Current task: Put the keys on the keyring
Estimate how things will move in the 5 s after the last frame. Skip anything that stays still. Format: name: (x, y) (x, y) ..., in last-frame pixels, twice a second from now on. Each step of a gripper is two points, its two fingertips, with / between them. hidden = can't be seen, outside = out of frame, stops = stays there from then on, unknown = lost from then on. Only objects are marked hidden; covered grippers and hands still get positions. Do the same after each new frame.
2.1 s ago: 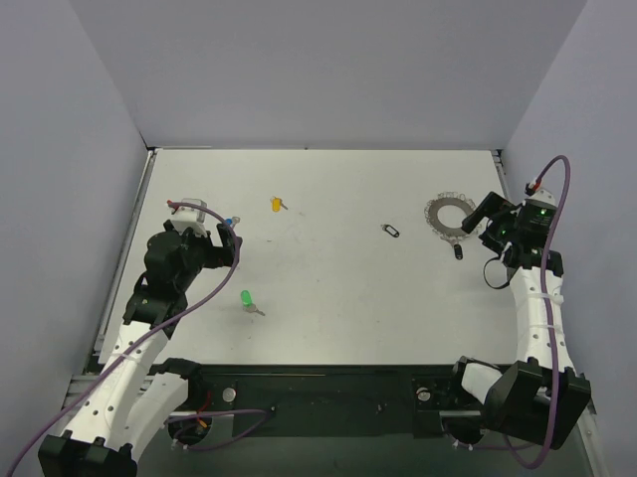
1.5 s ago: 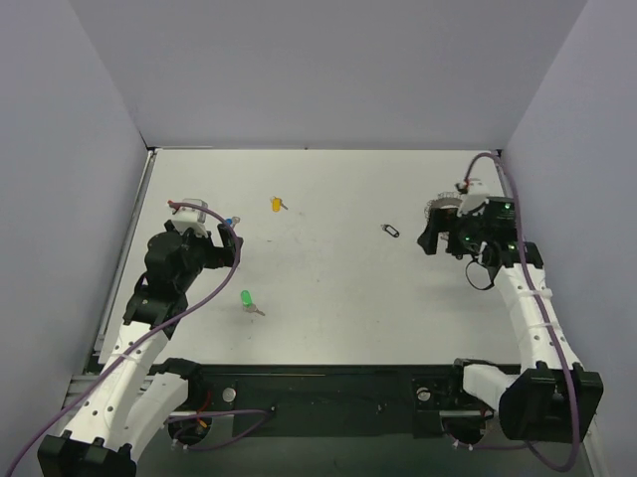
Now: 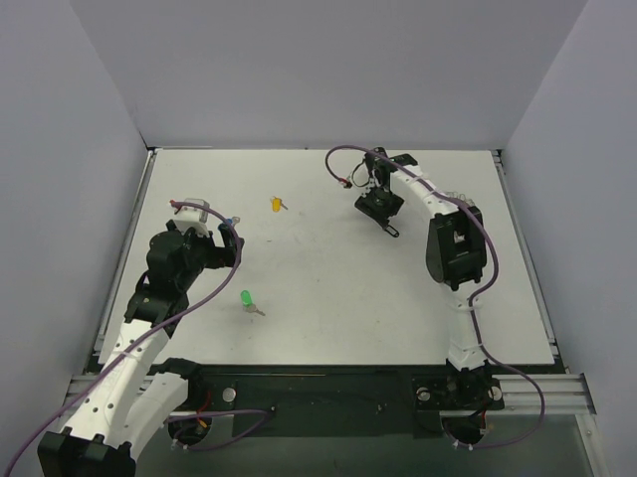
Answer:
key with black-framed white tag: (390, 231) (390, 231) (390, 230) (391, 229) (390, 232) (376, 273) (372, 292) (371, 305) (371, 307) stops
robot's left gripper: (209, 236)/(242, 239) (209, 236)/(242, 240) (210, 236)/(243, 240) (210, 236)/(243, 240) (220, 236)/(250, 242) (304, 275)/(312, 289) (344, 298)/(347, 306) (357, 304)/(360, 311) (365, 301)/(368, 308) (369, 302)/(371, 307) (370, 305)/(370, 305)
robot's right gripper: (385, 228)/(393, 216) (383, 230)/(389, 221) (384, 228)/(387, 223) (384, 228)/(386, 225) (385, 231)/(386, 229) (377, 262)/(377, 260) (371, 299)/(370, 297) (371, 305)/(370, 303) stops

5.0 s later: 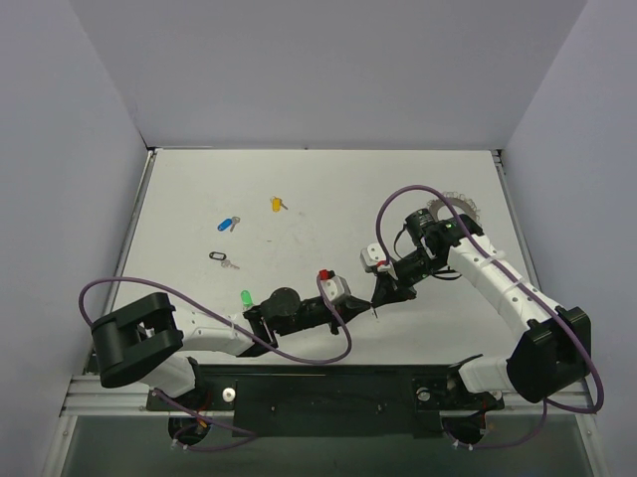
key with black-framed white tag: (374, 309) (368, 309) (364, 309) (364, 310) (364, 311) (363, 312) (362, 314) (361, 313) (365, 314) (367, 311) (368, 309)
robot's left gripper: (370, 305)/(370, 305) (366, 305)/(366, 305) (363, 306)/(363, 306) (361, 307)/(361, 307) (363, 308)/(363, 308) (361, 308)/(361, 308) (361, 310)/(361, 310) (359, 308)/(359, 308) (352, 301)/(360, 311) (337, 295)/(348, 309) (324, 292)/(336, 307)

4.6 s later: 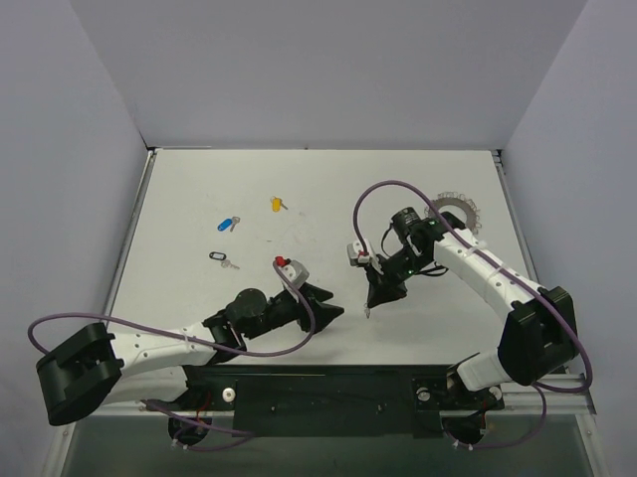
key with black-framed white tag: (367, 311) (369, 308) (370, 309) (372, 312) (376, 318) (392, 320) (435, 313) (448, 306) (441, 297) (436, 291) (436, 290)
robot's left gripper: (332, 294)/(343, 308) (321, 291)/(334, 307) (314, 290)/(329, 306) (313, 290)/(329, 306) (316, 292)/(330, 308) (313, 292)/(328, 309) (307, 291)/(321, 309) (304, 292)/(319, 310) (299, 292)/(314, 310) stops
robot's right gripper: (369, 306)/(368, 303) (370, 303)/(369, 301) (370, 302)/(370, 300) (372, 306)/(371, 304) (377, 314)/(375, 312) (385, 319)/(384, 317) (439, 309)/(439, 307) (448, 303)/(449, 301) (432, 289)/(433, 288) (430, 281)/(432, 280) (431, 280)/(432, 279)

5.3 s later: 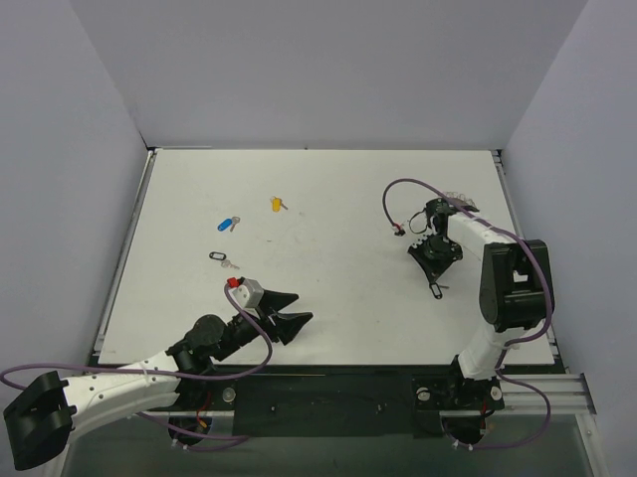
robot's left gripper: (297, 295)/(312, 313) (297, 295)/(311, 312) (296, 295)/(311, 312) (297, 296)/(312, 313) (294, 274)/(315, 290) (260, 238)/(286, 249) (245, 248)/(273, 261) (238, 251)/(266, 264) stops
robot's right gripper: (431, 282)/(432, 280) (430, 283)/(432, 281) (428, 285)/(435, 279) (432, 278)/(444, 268) (437, 267)/(450, 257) (428, 259)/(442, 249) (428, 249)/(442, 240) (431, 235)/(447, 229) (444, 222)/(462, 220) (436, 227)/(452, 221) (436, 221)/(450, 214)

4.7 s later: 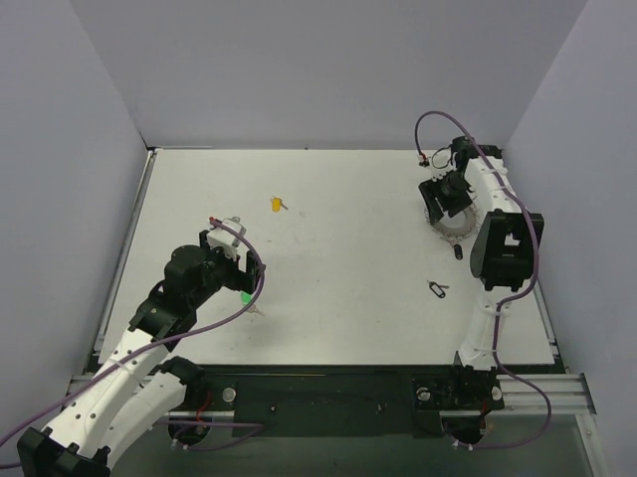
large metal keyring disc: (452, 217) (452, 217) (452, 217) (452, 217) (441, 222) (418, 231) (412, 235) stops
robot's right gripper: (434, 224)/(449, 218) (436, 223)/(448, 216) (434, 223)/(445, 215) (427, 224)/(433, 218) (420, 222)/(421, 221) (395, 233)/(396, 231) (389, 233)/(394, 227) (436, 211)/(445, 210) (426, 214)/(433, 215) (426, 216)/(431, 217) (426, 219)/(428, 219)

